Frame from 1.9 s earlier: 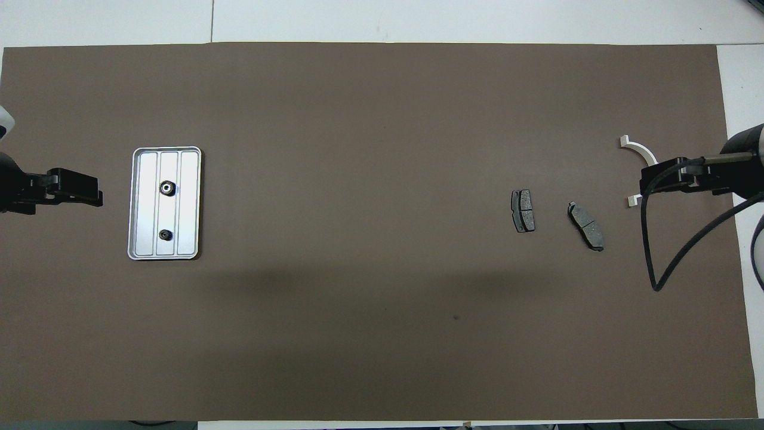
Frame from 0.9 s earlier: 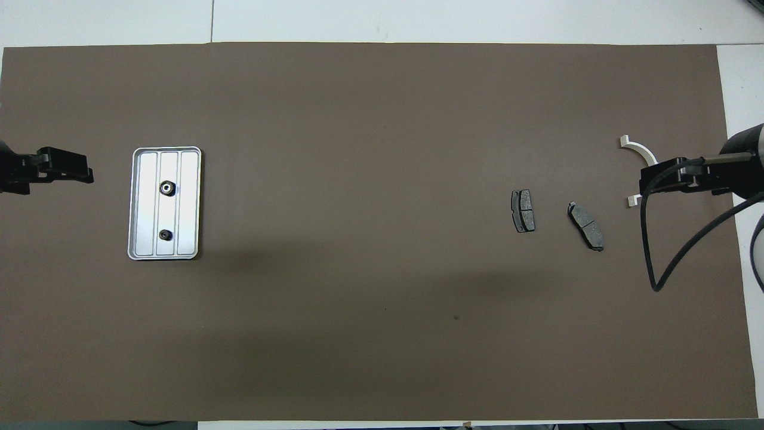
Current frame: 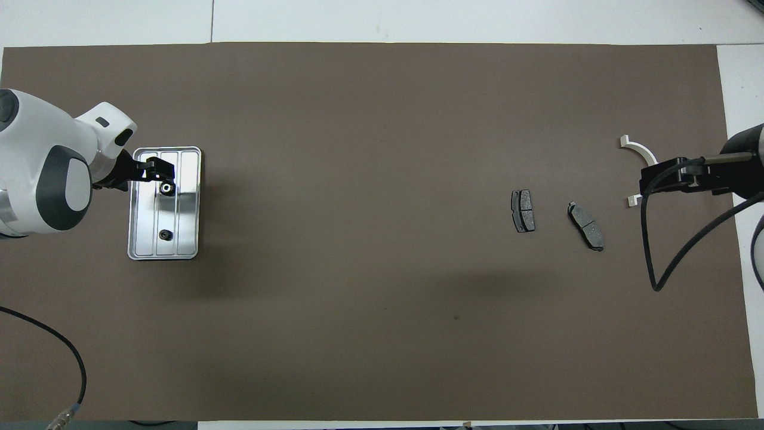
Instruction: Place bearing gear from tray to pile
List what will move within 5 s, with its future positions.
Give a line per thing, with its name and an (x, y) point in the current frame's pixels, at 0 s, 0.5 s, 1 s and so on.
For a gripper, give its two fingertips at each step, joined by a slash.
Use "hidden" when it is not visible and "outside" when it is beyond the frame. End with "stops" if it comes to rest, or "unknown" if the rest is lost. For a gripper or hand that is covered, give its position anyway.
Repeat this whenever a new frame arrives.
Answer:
larger black bearing gear with silver centre: (167, 188) (167, 188) (167, 188) (177, 185) hidden hidden hidden hidden (338, 193) (338, 193) hidden
robot's left gripper: (170, 185)/(136, 191) (174, 187)/(145, 193) (173, 191)/(152, 195) (189, 179)/(175, 183) (311, 176)/(297, 182) (344, 193)/(331, 200) (344, 188)/(309, 206) (208, 203)/(164, 210) (164, 224)/(137, 226) (170, 232)/(148, 234) (170, 236)/(156, 238)
robot's right gripper: (713, 186)/(644, 187) (713, 186)/(644, 187) (712, 186)/(644, 187) (711, 186)/(643, 187) (711, 186)/(643, 187) (710, 186)/(642, 187) (709, 186)/(641, 188) (658, 199)/(593, 194) (505, 221)/(451, 208) (408, 224)/(364, 207) (367, 212)/(329, 193)

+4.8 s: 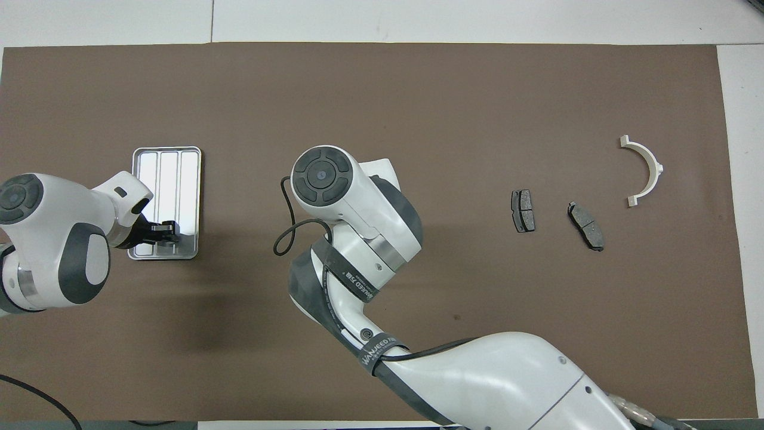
smaller black bearing gear: (165, 234) (163, 232) (132, 213) (106, 204) (112, 202) (187, 192) (266, 183) hidden hidden (338, 186) (338, 186)
robot's left gripper: (173, 235)/(151, 238) (163, 232)/(153, 234) (121, 211)/(109, 212) (105, 205)/(93, 207) (114, 203)/(101, 205) (151, 199)/(139, 202) (275, 190)/(264, 194) (347, 187)/(337, 191) (342, 187)/(322, 195) (184, 159)/(133, 179) (116, 186)/(57, 202)
robot's right gripper: (374, 219)/(335, 200) (360, 205)/(323, 186) (360, 209)/(324, 192) (352, 204)/(327, 192) (345, 201)/(332, 194) (390, 181)/(375, 177) (537, 124)/(518, 126) (583, 112)/(566, 116) (576, 121)/(562, 124) (568, 126)/(554, 129) (567, 125)/(527, 132)

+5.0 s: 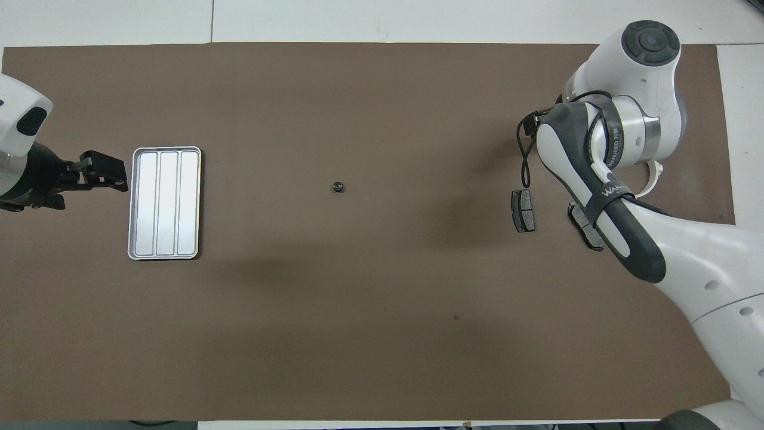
robot's left gripper: (118, 184)/(59, 201) (109, 190)/(50, 206) (96, 193)/(34, 210) (95, 195)/(32, 211) (95, 195)/(32, 211) (106, 195)/(42, 210) stops
robot's right gripper: (571, 124)/(534, 132) (442, 171)/(395, 160) (364, 206)/(323, 193) (366, 202)/(328, 190) (364, 201)/(327, 189) (356, 195)/(324, 185) (349, 193)/(332, 188) (351, 188)/(342, 185) (451, 126)/(440, 127) (518, 120)/(508, 122) (516, 132)/(506, 133)

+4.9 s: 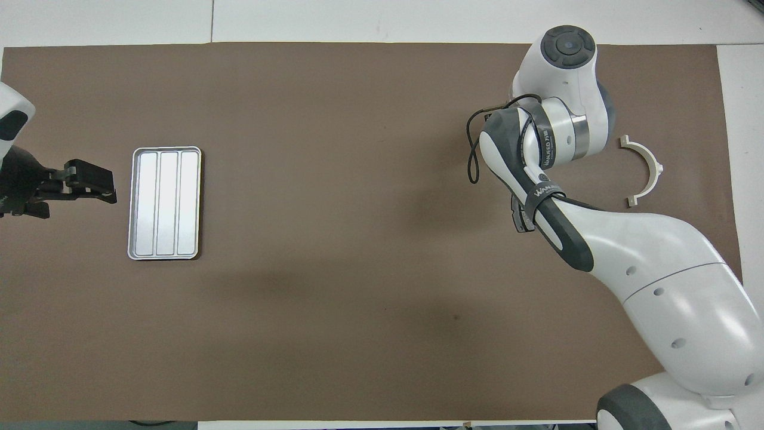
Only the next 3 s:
robot's right gripper: (515, 131)/(505, 133) (526, 131)/(499, 135) (559, 119)/(514, 124) (596, 117)/(546, 122) (675, 161)/(613, 167) (717, 219)/(647, 226) (716, 219)/(646, 226)

